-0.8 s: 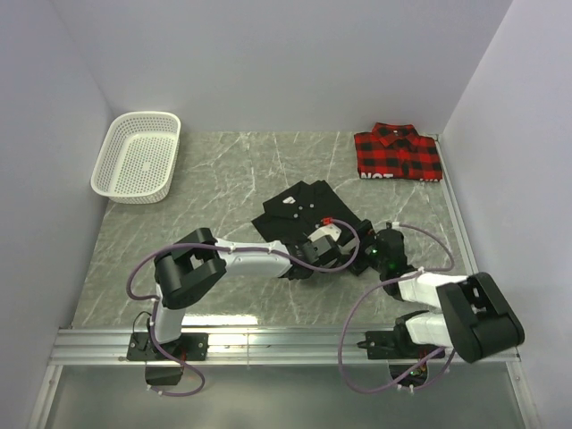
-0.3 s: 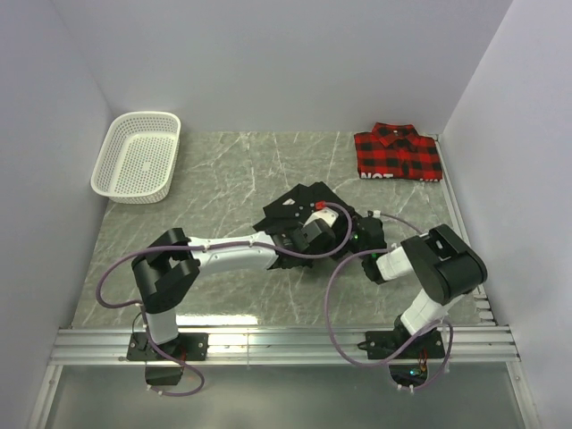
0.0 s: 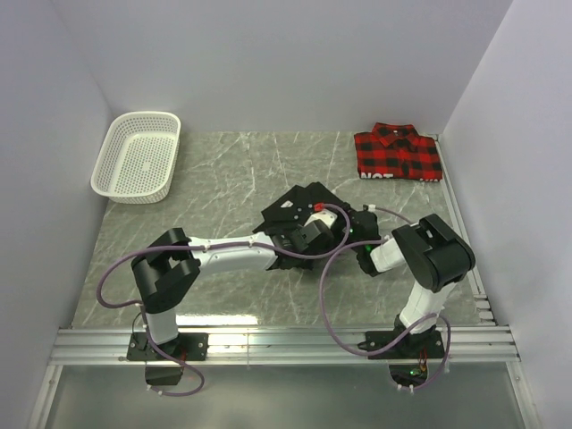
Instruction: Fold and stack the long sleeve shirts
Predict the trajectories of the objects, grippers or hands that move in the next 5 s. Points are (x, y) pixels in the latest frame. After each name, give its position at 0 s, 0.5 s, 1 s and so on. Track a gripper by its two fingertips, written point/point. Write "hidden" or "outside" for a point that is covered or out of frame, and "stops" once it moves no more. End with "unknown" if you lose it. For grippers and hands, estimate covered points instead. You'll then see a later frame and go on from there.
black button-up shirt: (307, 221) (304, 218) (308, 196) (320, 171) (344, 154) (357, 149) (366, 147) (376, 145) (377, 149) (376, 155) (376, 157)
red and black plaid shirt: (398, 155) (398, 155) (398, 155) (398, 155) (398, 155) (395, 155) (389, 155) (384, 155) stops
robot's left gripper: (306, 256)/(308, 257) (273, 236)/(298, 241) (180, 191)/(208, 182) (172, 201)/(201, 191) stops
robot's right gripper: (309, 215)/(314, 232) (311, 223)/(312, 225) (313, 197)/(315, 198) (328, 167)/(330, 167) (348, 152)/(350, 153) (404, 141)/(406, 142) (399, 151)/(400, 153) (391, 139)/(391, 141) (380, 142)/(381, 149) (383, 152)/(387, 170) (395, 141)/(400, 154)

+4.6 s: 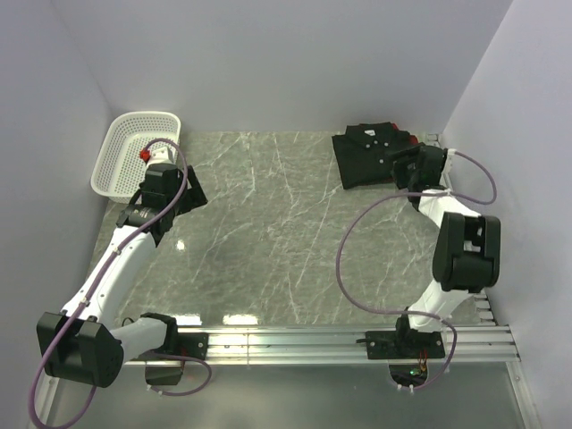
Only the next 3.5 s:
robot's left gripper: (174, 203)/(201, 194) (174, 203)/(201, 194) (173, 203)/(200, 194) (165, 200)/(196, 189) (100, 175)/(134, 155) (8, 225)/(40, 199) (76, 235)/(109, 214) (93, 236)/(124, 216)
robot's right gripper: (388, 153)/(393, 170) (395, 137)/(400, 150) (400, 163)/(403, 176) (392, 134)/(412, 149) (475, 136)/(505, 158) (508, 204)/(541, 219) (457, 214)/(490, 226) (443, 213)/(477, 225)

